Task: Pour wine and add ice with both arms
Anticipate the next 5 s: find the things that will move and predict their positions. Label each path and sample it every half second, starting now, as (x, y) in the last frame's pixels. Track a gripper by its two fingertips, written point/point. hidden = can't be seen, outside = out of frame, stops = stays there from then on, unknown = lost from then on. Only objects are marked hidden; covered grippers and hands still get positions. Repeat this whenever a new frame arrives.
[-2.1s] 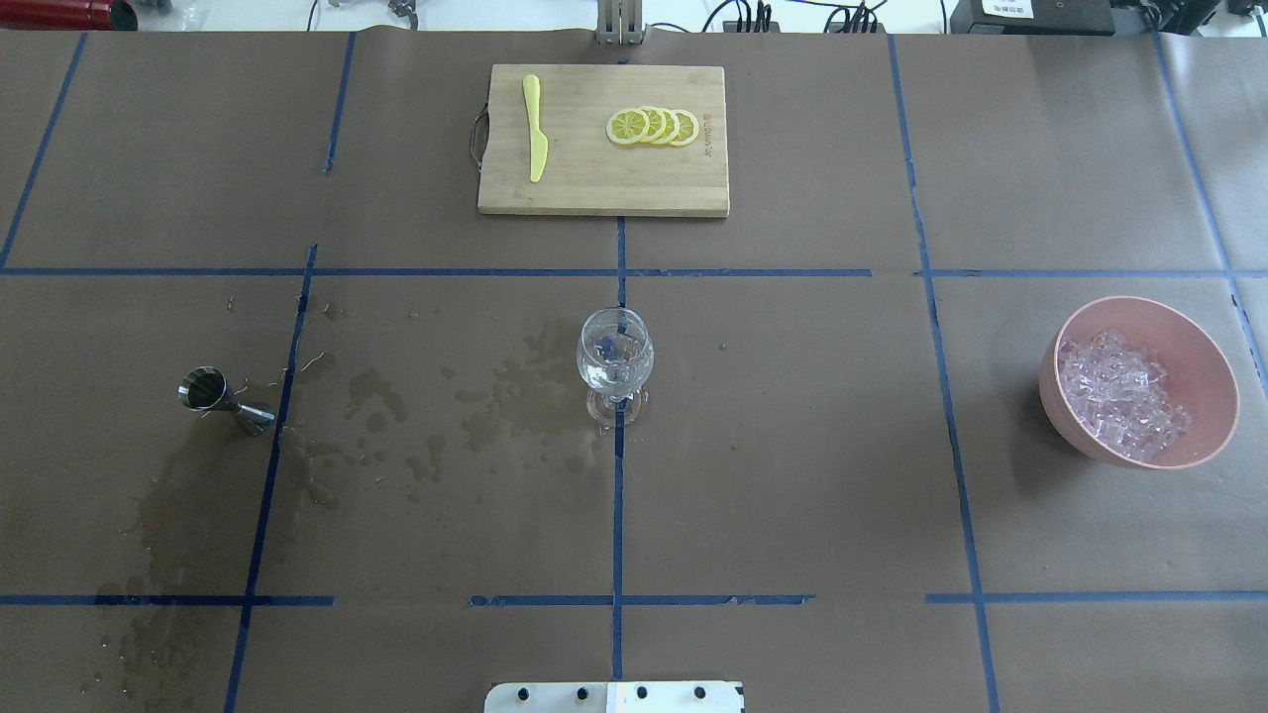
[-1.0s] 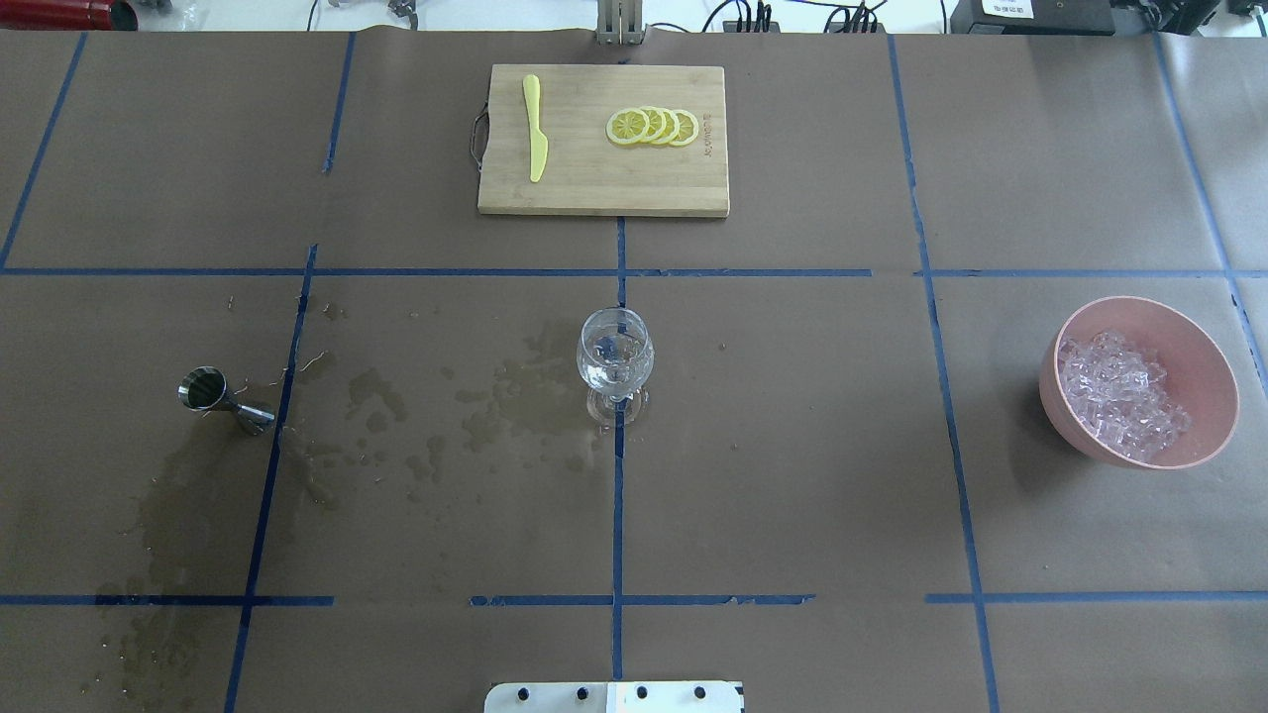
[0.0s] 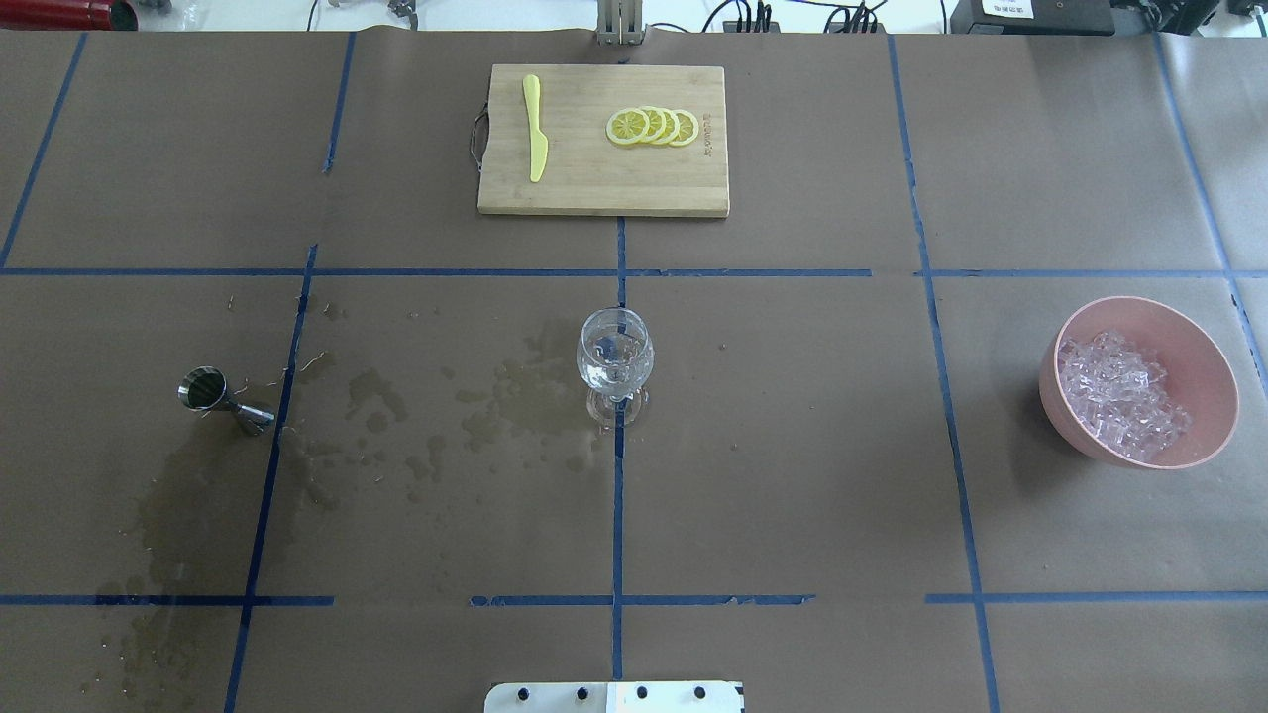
robot's left gripper: outside outside outside outside/(33, 194) (108, 223)/(176, 253) (140, 298)/(214, 322) (163, 358)/(237, 376) (183, 386)/(255, 402) (198, 396)/(268, 410) (202, 396)/(266, 408) (220, 395)/(259, 402)

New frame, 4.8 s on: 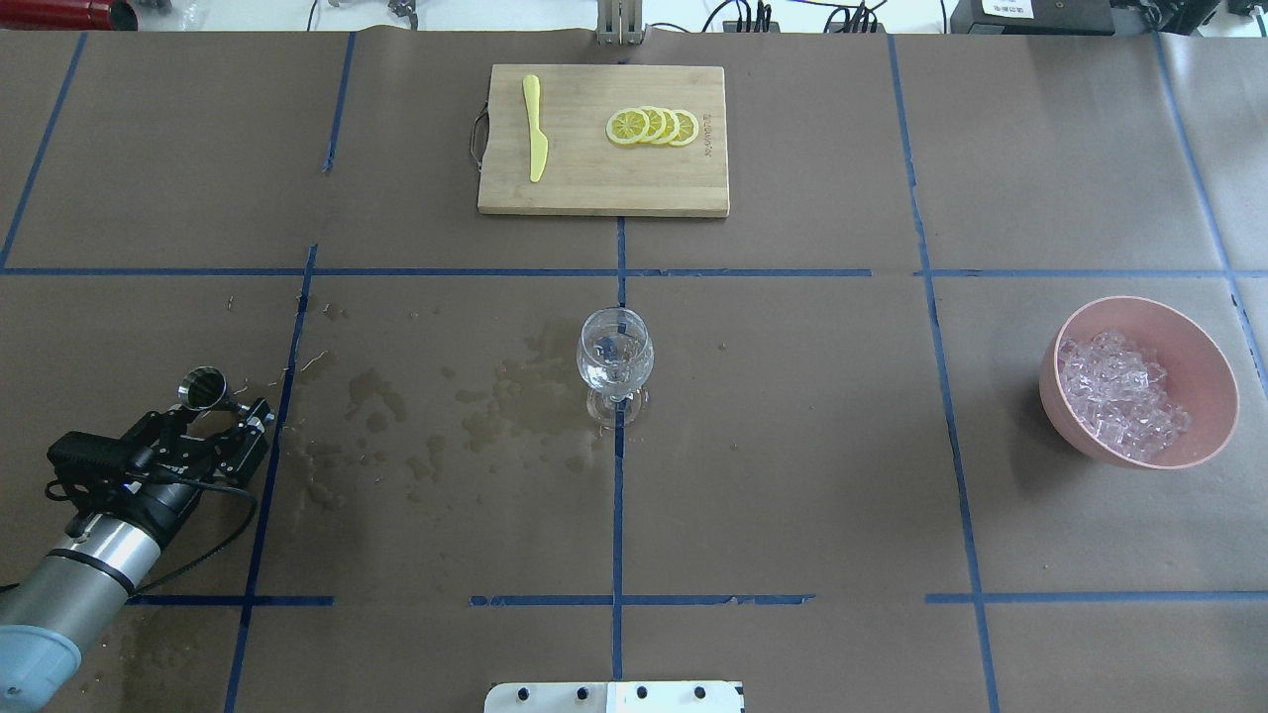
steel jigger: (224, 400) (224, 400) (224, 400) (222, 398) (219, 394) (220, 391) (236, 390) (293, 393) (392, 382) (468, 363) (520, 348)
robot's left gripper: (214, 395)/(261, 404) (220, 395)/(259, 402) (221, 395)/(260, 402) (223, 394)/(257, 400) (230, 392)/(247, 395) (229, 388)/(245, 391) (247, 384)/(263, 390) (304, 389)/(318, 400) (410, 384)/(421, 399) (487, 371)/(496, 387) (535, 358)/(544, 375)

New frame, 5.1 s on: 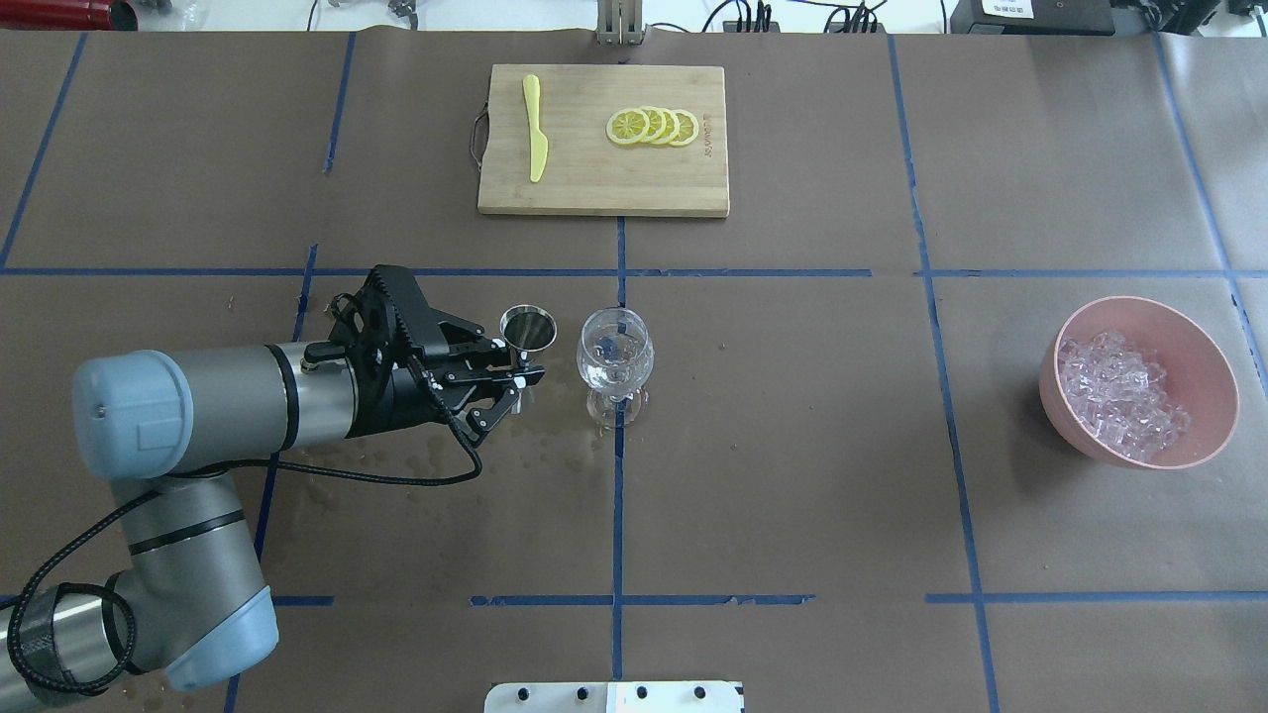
steel jigger: (527, 347) (547, 339) (558, 337) (567, 334) (572, 332) (567, 335) (563, 337) (564, 333) (568, 328) hidden hidden
robot's left gripper: (538, 357)/(547, 374) (546, 355)/(556, 372) (552, 354)/(562, 371) (551, 351)/(560, 369) (556, 348)/(566, 366) (543, 351)/(553, 368) (542, 347)/(552, 365) (529, 335)/(540, 353) (519, 335)/(529, 354) (525, 349)/(534, 368) (537, 357)/(546, 376)

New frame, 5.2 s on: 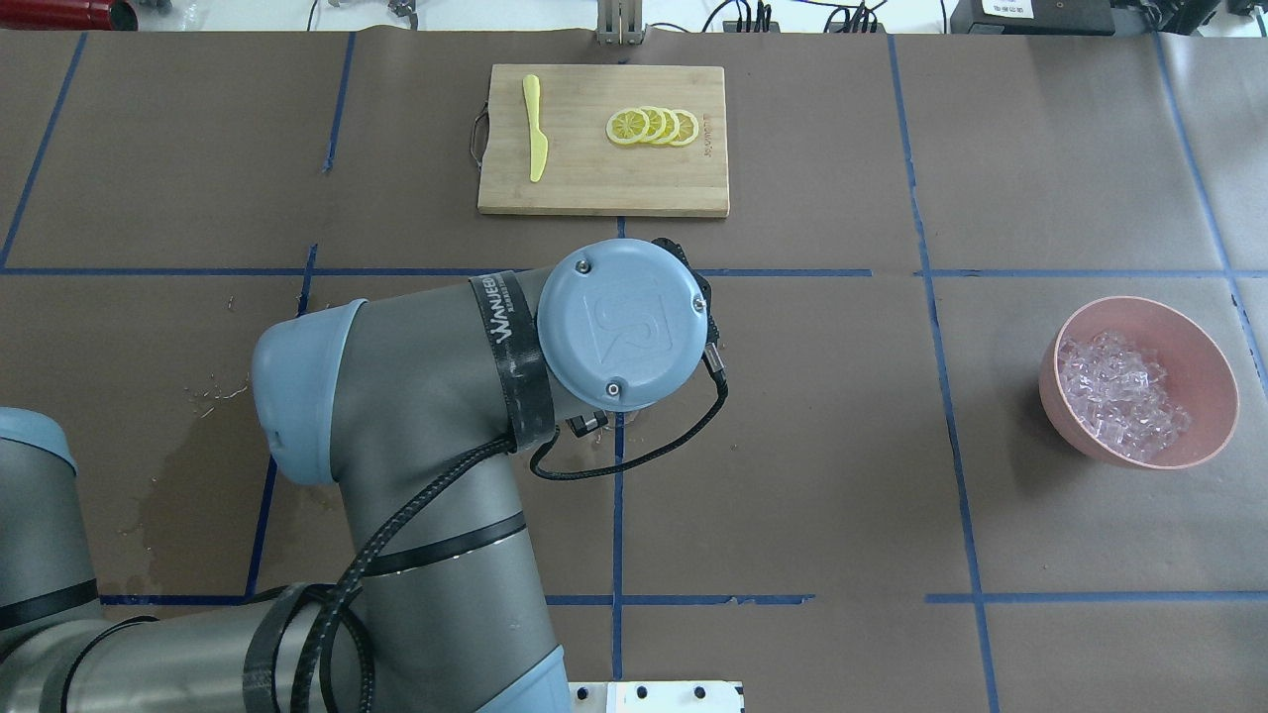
steel jigger: hidden hidden hidden hidden hidden hidden (392, 242) (248, 265) (179, 298) (174, 365) (199, 406)
robot's left gripper: (539, 354)/(547, 373) (546, 350)/(554, 370) (546, 350)/(554, 370) (542, 348)/(550, 368) (520, 326)/(530, 347) (454, 251)/(466, 272) (374, 266)/(388, 284) (256, 273)/(272, 287) (177, 309)/(194, 319) (183, 372)/(200, 379) (217, 403)/(233, 408)

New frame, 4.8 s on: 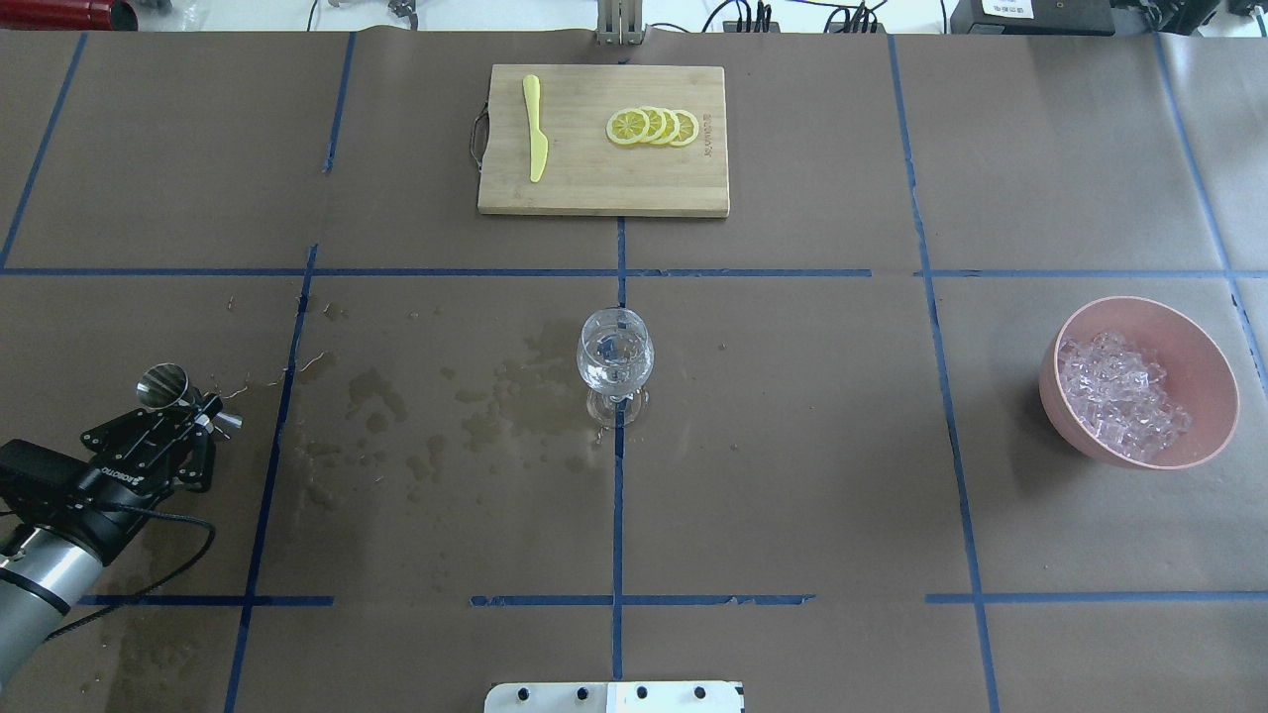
steel jigger: (186, 400) (212, 412) (215, 415) (219, 420) (222, 426) stops
robot's left gripper: (200, 394)/(217, 400) (224, 407)/(241, 413) (226, 412)/(242, 417) (231, 415)/(247, 420) (235, 421)/(251, 426) (234, 422)/(253, 428) (225, 420)/(260, 433) (192, 413)/(262, 435) (174, 401)/(245, 419) (181, 398)/(251, 414) (172, 385)/(243, 404)

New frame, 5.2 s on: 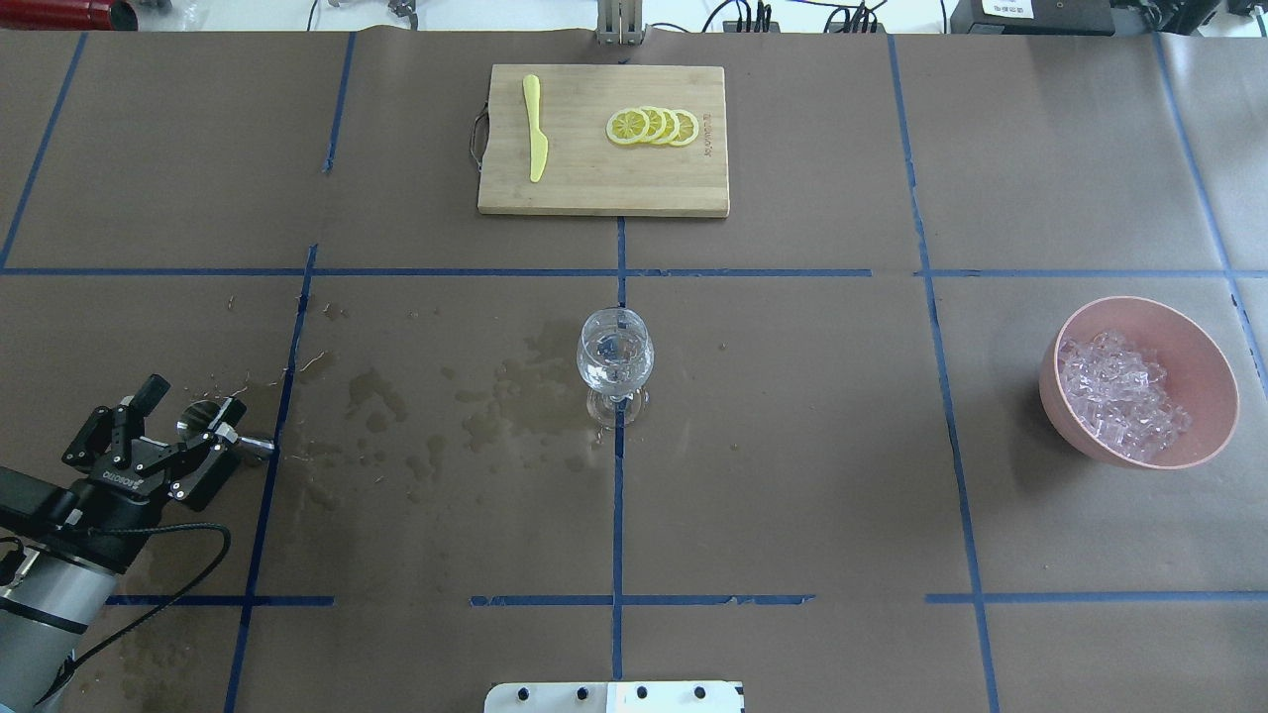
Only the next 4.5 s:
robot's left gripper: (162, 378)/(235, 400) (154, 354)/(230, 384) (119, 305)/(197, 347) (71, 229)/(148, 290) outside/(42, 214) outside outside outside outside outside

